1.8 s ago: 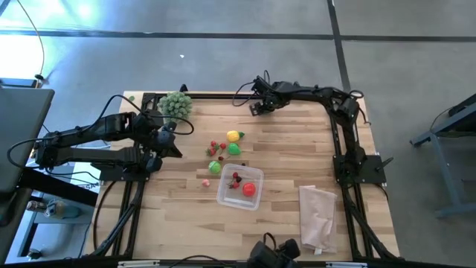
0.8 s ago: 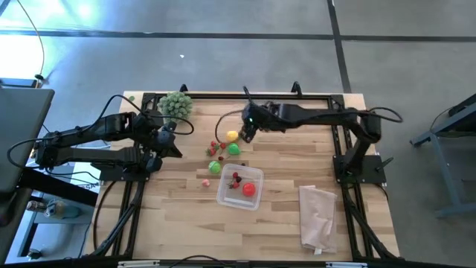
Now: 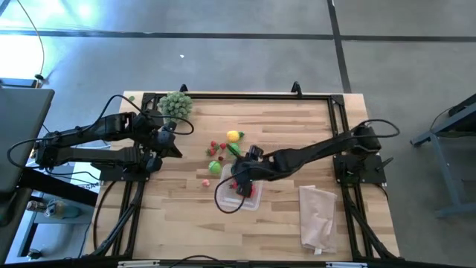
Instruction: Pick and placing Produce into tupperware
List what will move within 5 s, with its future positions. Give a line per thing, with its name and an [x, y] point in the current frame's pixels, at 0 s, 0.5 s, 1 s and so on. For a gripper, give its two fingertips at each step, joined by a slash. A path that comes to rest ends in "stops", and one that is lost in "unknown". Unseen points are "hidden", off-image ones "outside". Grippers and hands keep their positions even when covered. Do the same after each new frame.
robot's right gripper: [235, 179]/[239, 165] [235, 185]/[240, 173] [236, 186]/[241, 174] [236, 187]/[241, 173] [234, 185]/[241, 169] [238, 159]/[241, 140] [239, 139]/[235, 123] [239, 138]/[235, 124] [237, 139]/[233, 125] [236, 142]/[233, 128] [234, 143]/[233, 129]

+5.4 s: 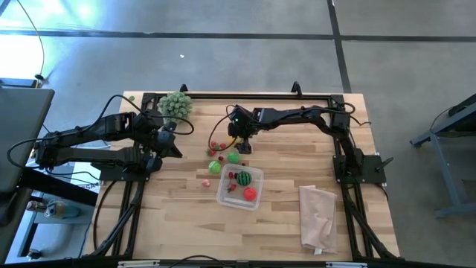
robot's right gripper: [234, 147]/[233, 132] [235, 146]/[235, 132] [235, 148]/[235, 134] [234, 147]/[234, 134] [234, 146]/[233, 136] [233, 145]/[233, 137] [233, 145]/[233, 137] [232, 137]/[232, 128] [229, 158]/[228, 148] [234, 189]/[233, 179] [232, 199]/[231, 190]

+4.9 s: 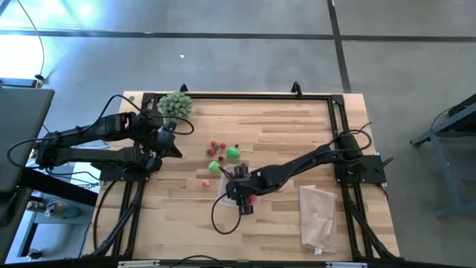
yellow toy lemon: hidden hidden hidden [232, 193] [231, 193] [231, 192] [232, 192] [230, 184] [229, 177] [232, 180] [233, 181]
robot's right gripper: [233, 199]/[232, 189] [232, 200]/[230, 190] [231, 199]/[230, 185] [237, 189]/[238, 175] [250, 183]/[251, 175] [253, 179]/[254, 173] [253, 174]/[254, 168] [256, 172]/[258, 166] [259, 179]/[260, 172] [264, 187]/[265, 181] [261, 189]/[262, 183]

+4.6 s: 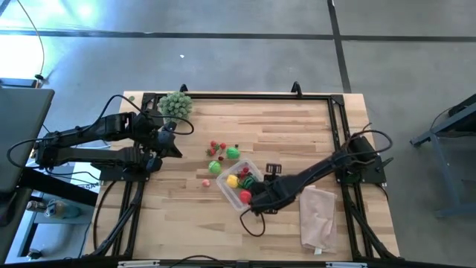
robot's left gripper: [182, 156]/[182, 157] [182, 156]/[182, 157] [182, 156]/[182, 157] [182, 156]/[182, 157] [182, 156]/[182, 157] [182, 156]/[182, 157] [182, 156]/[182, 157] [182, 156]/[182, 157] [184, 155]/[184, 155] [197, 142]/[197, 143] [216, 134]/[216, 134]
robot's right gripper: [265, 189]/[266, 182] [261, 190]/[261, 183] [249, 183]/[250, 176] [243, 149]/[244, 142] [259, 138]/[259, 131] [288, 139]/[288, 132] [295, 146]/[295, 140] stops

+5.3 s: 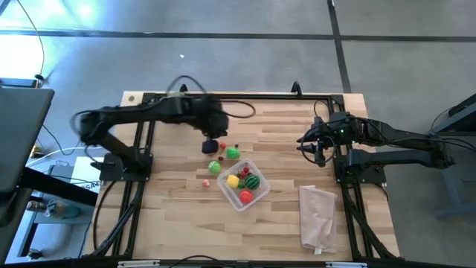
green toy lime: [233, 153] [233, 153] [233, 153] [233, 153] [234, 154] [236, 155] [239, 155] [241, 155] [243, 155] stops
robot's left gripper: [227, 134]/[227, 135] [228, 142]/[228, 143] [230, 139]/[230, 145] [229, 143]/[228, 153] [230, 148]/[229, 158] [234, 148]/[233, 158] [236, 151]/[235, 161] [239, 152]/[238, 162] [243, 152]/[242, 162] stops

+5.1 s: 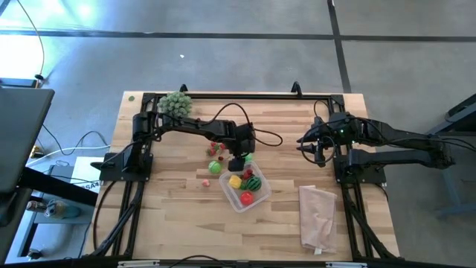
robot's left gripper: [246, 152]/[245, 162] [243, 149]/[242, 159] [244, 147]/[243, 158] [247, 149]/[246, 158] [248, 147]/[248, 156] [251, 134]/[257, 140] [246, 141]/[254, 145] [246, 143]/[253, 147] [244, 142]/[256, 147] [244, 147]/[256, 153] [245, 148]/[255, 154]

